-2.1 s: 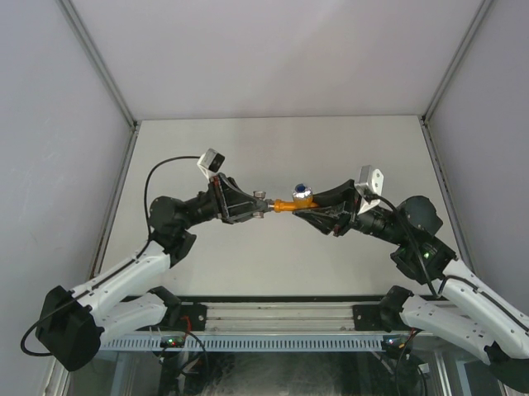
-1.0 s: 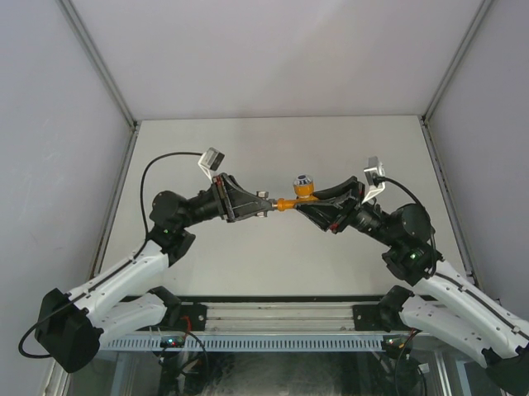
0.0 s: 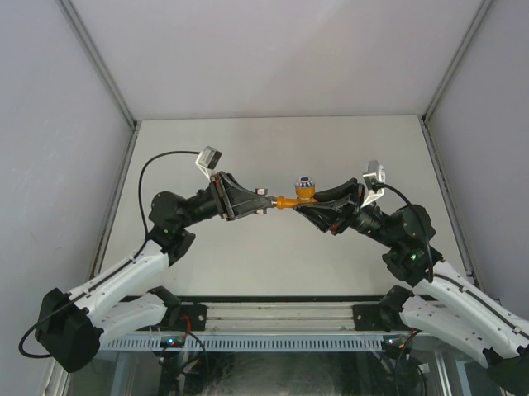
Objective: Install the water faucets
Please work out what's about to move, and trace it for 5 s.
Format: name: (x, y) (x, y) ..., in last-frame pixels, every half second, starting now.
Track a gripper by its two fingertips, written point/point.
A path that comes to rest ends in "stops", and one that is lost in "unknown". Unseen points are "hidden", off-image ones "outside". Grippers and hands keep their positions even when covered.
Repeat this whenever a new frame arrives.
orange faucet: (302, 197) (301, 196) (301, 197) (305, 204) (317, 208) (321, 216) (318, 224) (309, 225) (305, 227) (307, 225) (313, 218)
metal tee fitting: (263, 201) (262, 201) (262, 200) (264, 199) (265, 201) (266, 207) (268, 211) (270, 214) (271, 214) (271, 212) (273, 207)
robot's left gripper: (272, 200)/(271, 200) (272, 200)/(270, 200) (272, 199)/(270, 199) (273, 198)/(271, 198) (273, 198)/(271, 198) (275, 209)/(274, 208) (277, 212)/(276, 211) (278, 215)/(278, 214) (280, 216)/(279, 215) (280, 215)/(280, 215) (283, 208)/(283, 209)
robot's right gripper: (293, 205)/(295, 199) (292, 204)/(294, 198) (290, 205)/(292, 198) (283, 216)/(284, 209) (299, 216)/(302, 209) (305, 226)/(308, 216) (299, 228)/(302, 217) (294, 226)/(296, 216) (292, 227)/(294, 218) (291, 228)/(293, 218) (292, 223)/(295, 213)

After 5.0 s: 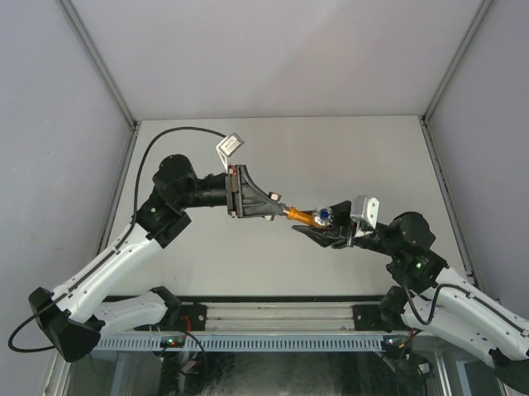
orange faucet: (313, 218) (313, 212) (311, 206) (309, 200) (306, 199) (303, 198) (296, 198) (293, 198) (289, 197) (288, 193) (289, 186)
metal tee fitting: (274, 207) (273, 204) (272, 200) (269, 197) (268, 198) (265, 200) (261, 205) (258, 207) (256, 207) (254, 199) (252, 188)
robot's left gripper: (283, 209)/(283, 210) (282, 206)/(282, 208) (281, 201)/(281, 204) (278, 200)/(278, 205) (275, 200)/(275, 207) (275, 200)/(274, 208) (268, 204)/(267, 212) (266, 202)/(265, 211) (263, 203)/(262, 210) (261, 195)/(261, 217) (253, 176)/(261, 221)
robot's right gripper: (292, 223)/(295, 213) (291, 221)/(292, 212) (290, 218)/(290, 210) (287, 215)/(286, 210) (287, 215)/(284, 212) (287, 214)/(284, 212) (284, 214)/(279, 215) (283, 209)/(278, 212) (278, 210)/(273, 214) (278, 204)/(273, 208) (276, 196)/(271, 200)

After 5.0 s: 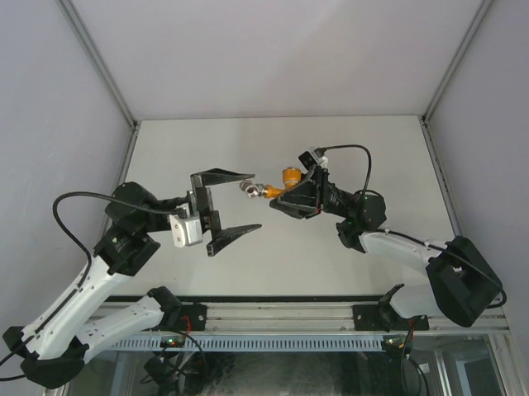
orange faucet: (288, 186) (293, 182) (300, 181) (301, 185) (300, 189) (301, 186) (300, 183) (298, 185) (296, 189) (294, 196) (291, 200)
metal tee fitting: (252, 189) (255, 181) (261, 178) (261, 182) (260, 188) (263, 185) (265, 181) (265, 183) (264, 189) (262, 200) (259, 208)
robot's left gripper: (255, 178)/(261, 223) (213, 156)/(234, 184) (234, 183)/(247, 178) (251, 185)/(260, 175) (267, 188)/(272, 182) (272, 182)/(274, 181) (271, 176)/(273, 179) (272, 179)/(275, 193) (270, 188)/(272, 195) (270, 198)/(270, 206) (266, 206)/(267, 214)
robot's right gripper: (277, 197)/(271, 200) (278, 189)/(274, 190) (282, 192)/(279, 190) (283, 197)/(281, 194) (281, 202)/(280, 199) (282, 201)/(281, 198) (282, 194)/(278, 195) (284, 195)/(280, 197) (284, 200)/(279, 202) (283, 206)/(279, 209) (281, 206)/(278, 209)

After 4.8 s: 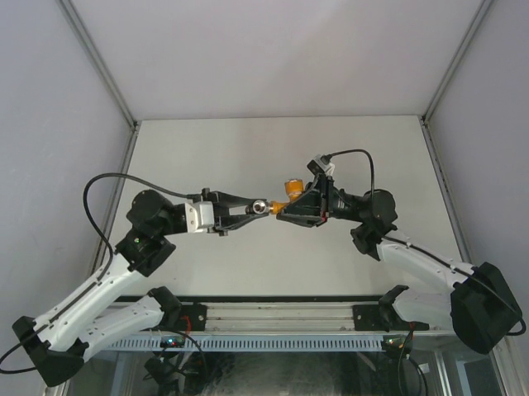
orange faucet: (292, 200) (291, 200) (289, 200) (284, 199) (285, 205) (294, 218) (295, 221) (293, 223) (289, 228) (287, 232) (285, 230)
metal tee fitting: (260, 207) (256, 208) (250, 208) (245, 209) (245, 212) (253, 219) (254, 220) (252, 220) stops
robot's left gripper: (267, 204)/(268, 211) (265, 207)/(266, 214) (260, 205)/(261, 212) (254, 204)/(255, 211) (254, 208)/(254, 215) (263, 217)/(263, 223) (264, 218)/(264, 224) (263, 217)/(262, 224) (262, 219)/(262, 227) stops
robot's right gripper: (282, 208)/(278, 211) (286, 197)/(279, 203) (294, 195)/(293, 193) (318, 198)/(330, 176) (327, 215)/(351, 179) (306, 228)/(316, 193) (296, 227)/(299, 206) (293, 226)/(294, 219) (291, 232)/(290, 227) (293, 233)/(288, 225) (302, 210)/(310, 193)

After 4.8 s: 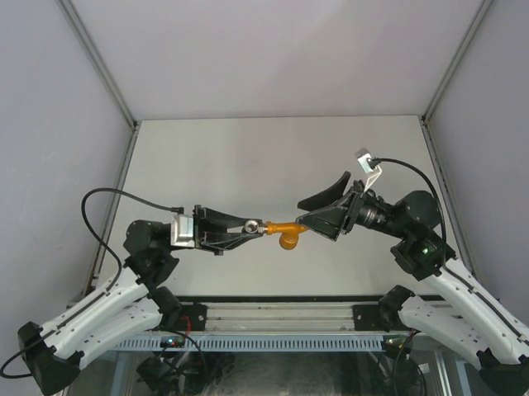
orange faucet: (286, 233) (284, 224) (283, 218) (284, 215) (284, 213) (283, 213) (284, 217) (286, 222) (285, 224) (290, 226) (296, 228)
metal tee fitting: (253, 227) (248, 218) (248, 212) (249, 209) (248, 206) (249, 204) (251, 205) (253, 207) (252, 207) (257, 209) (261, 210)
robot's left gripper: (261, 223)/(261, 231) (254, 215)/(255, 222) (256, 209)/(257, 214) (257, 206)/(259, 211) (256, 202)/(257, 207) (257, 199)/(258, 204) (262, 200)/(263, 205) (263, 206)/(263, 211) (255, 200)/(256, 205) (264, 204)/(264, 209) (268, 206)/(269, 212)
robot's right gripper: (297, 218)/(298, 204) (325, 211)/(351, 174) (313, 214)/(327, 189) (293, 213)/(301, 196) (288, 213)/(293, 202) (289, 211)/(291, 205) (292, 215)/(294, 209) (285, 218)/(290, 202) (284, 210)/(286, 206) (288, 218)/(291, 211) (294, 229)/(296, 218)

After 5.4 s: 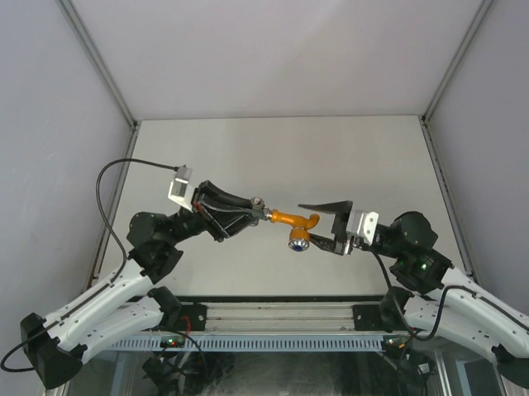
orange faucet: (296, 227) (294, 225) (295, 224) (299, 216) (299, 210) (297, 210) (294, 215) (292, 219) (290, 213) stops
robot's left gripper: (263, 205)/(263, 210) (262, 202)/(262, 206) (265, 202)/(264, 205) (269, 209)/(268, 212) (270, 211)/(270, 218) (268, 215)/(269, 221) (266, 218)/(266, 224) (262, 222)/(263, 228) (261, 214)/(262, 218) (266, 214)/(268, 217) (266, 214)/(267, 217)
robot's right gripper: (292, 229)/(298, 207) (282, 218)/(291, 202) (287, 216)/(290, 207) (289, 215)/(292, 205) (289, 219)/(290, 213) (289, 221)/(289, 219) (287, 212)/(288, 211) (317, 195)/(331, 179) (315, 223)/(330, 194) (298, 221)/(307, 197) (291, 215)/(293, 210)

